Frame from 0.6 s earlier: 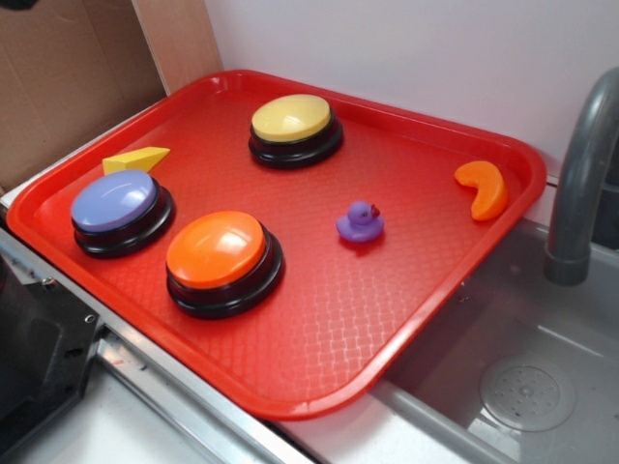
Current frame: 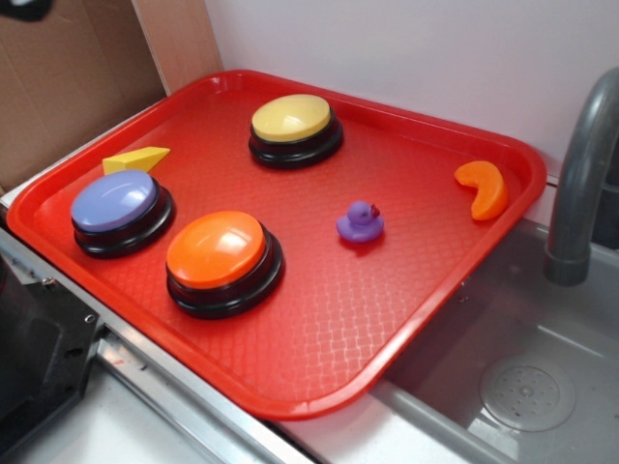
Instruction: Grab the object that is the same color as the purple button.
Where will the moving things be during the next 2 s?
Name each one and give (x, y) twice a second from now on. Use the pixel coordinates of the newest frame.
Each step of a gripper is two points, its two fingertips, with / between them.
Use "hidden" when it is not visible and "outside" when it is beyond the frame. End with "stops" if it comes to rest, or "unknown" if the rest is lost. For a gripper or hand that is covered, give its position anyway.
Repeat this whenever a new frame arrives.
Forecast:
robot's right gripper: (14, 2)/(64, 17) (196, 66)/(254, 89) (283, 141)/(348, 169) (315, 201)/(374, 227) (339, 221)/(395, 245)

